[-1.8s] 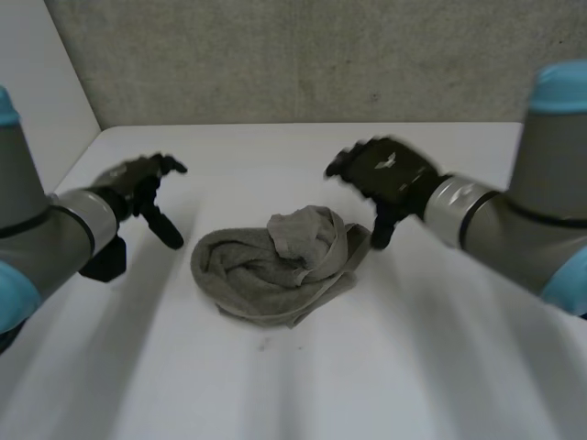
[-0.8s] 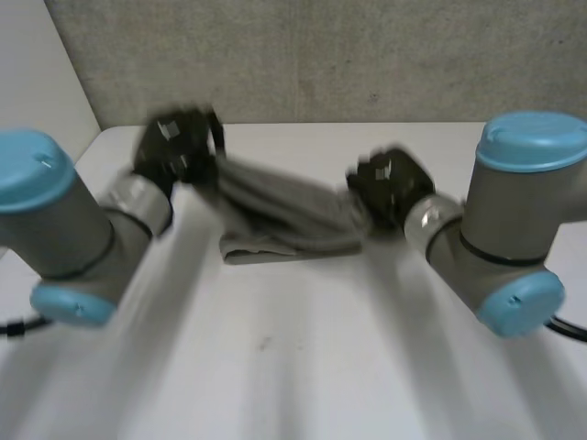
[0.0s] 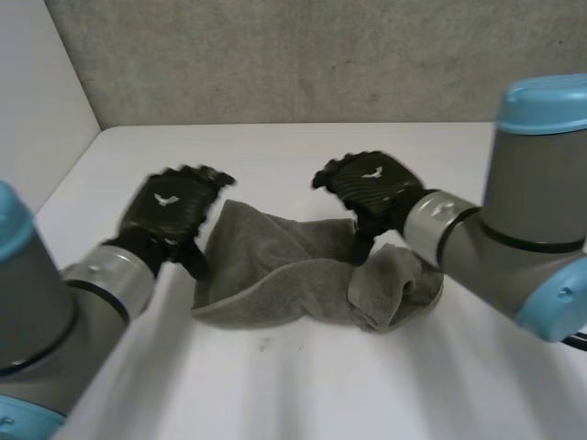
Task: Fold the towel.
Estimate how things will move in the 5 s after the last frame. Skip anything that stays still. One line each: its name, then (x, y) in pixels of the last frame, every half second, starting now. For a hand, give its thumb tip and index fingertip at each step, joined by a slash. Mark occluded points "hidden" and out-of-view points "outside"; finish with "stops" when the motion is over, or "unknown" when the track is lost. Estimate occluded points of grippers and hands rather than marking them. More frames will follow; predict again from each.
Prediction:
grey towel: (309, 272) (307, 272) (311, 236) (322, 220) (328, 211) (328, 188) (303, 133) (294, 92) (319, 241) (330, 246) (330, 246)
left robot hand: (205, 274)/(232, 181) (155, 267)/(176, 175) (171, 270)/(194, 186) (232, 281)/(248, 199) (244, 232)/(258, 171) (213, 139)/(233, 110) (177, 87)/(194, 70) (167, 76)/(185, 59) (229, 298)/(263, 257) (227, 296)/(261, 248) (225, 289)/(256, 243)
right robot hand: (357, 261)/(315, 184) (311, 291)/(276, 242) (314, 212)/(291, 179) (335, 164)/(314, 131) (367, 156)/(346, 121) (402, 137)/(379, 97) (416, 114)/(398, 85) (423, 90)/(409, 61) (412, 285)/(388, 249) (463, 291)/(439, 246) (466, 305)/(444, 272)

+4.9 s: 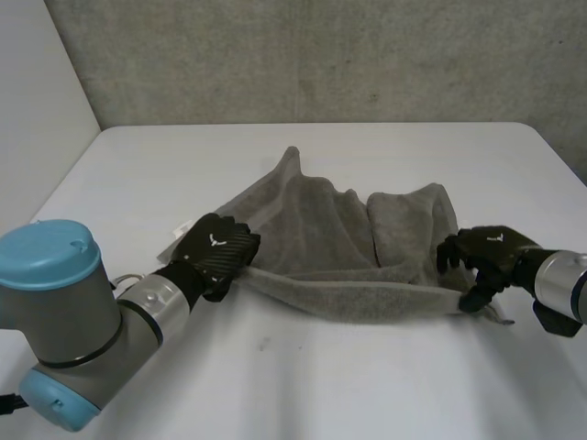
grey towel: (330, 246) (330, 246) (358, 238) (360, 238) (362, 238) (333, 183) (326, 252) (307, 90) (305, 145) (307, 270) (309, 251)
left robot hand: (225, 290)/(256, 244) (228, 288)/(258, 241) (184, 285)/(219, 225) (193, 272)/(220, 230) (202, 259)/(221, 235) (94, 139)/(117, 109) (122, 192)/(144, 168) (101, 85)/(120, 53) (99, 152)/(116, 128) (108, 276)/(124, 264) (146, 221)/(169, 187)
right robot hand: (465, 305)/(442, 269) (470, 303)/(452, 282) (541, 245)/(529, 227) (543, 243)/(532, 224) (544, 241)/(534, 222) (579, 147)/(575, 116) (508, 195)/(487, 168) (500, 85)/(484, 56) (503, 165)/(481, 135) (504, 304)/(470, 275) (466, 223)/(438, 185)

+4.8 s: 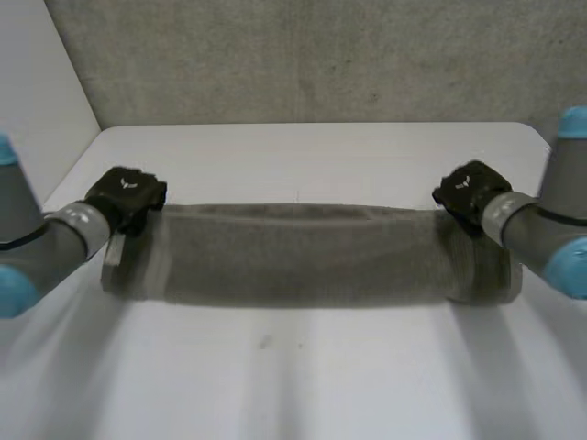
grey towel: (310, 255) (307, 246) (305, 242) (327, 245) (381, 252) (362, 252) (339, 258) (334, 258) (309, 258) (298, 262) (293, 260)
left robot hand: (139, 227)/(160, 206) (156, 212)/(184, 159) (172, 209)/(192, 132) (180, 219)/(192, 131) (180, 234)/(194, 148) (180, 236)/(194, 150) (205, 232)/(222, 146) (260, 279)/(289, 201) (226, 244)/(250, 158) (223, 227)/(238, 141) (266, 276)/(287, 203)
right robot hand: (469, 229)/(440, 202) (463, 213)/(434, 160) (471, 247)/(448, 195) (510, 275)/(497, 237) (585, 247)/(578, 214) (374, 194)/(340, 151) (327, 275)/(285, 221) (419, 292)/(397, 246) (339, 239)/(311, 187) (324, 265)/(287, 189) (341, 278)/(315, 210)

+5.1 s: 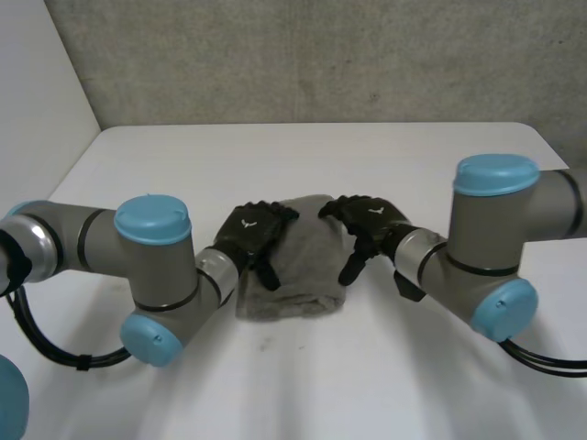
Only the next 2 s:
grey towel: (292, 259) (290, 263) (290, 263) (297, 268) (303, 274)
left robot hand: (274, 286)/(297, 215) (237, 271)/(263, 194) (146, 163)/(153, 49) (148, 163)/(156, 47) (151, 162)/(160, 46)
right robot hand: (344, 280)/(321, 214) (335, 254)/(306, 184) (457, 123)/(458, 7) (453, 141)/(450, 34) (448, 159)/(443, 60)

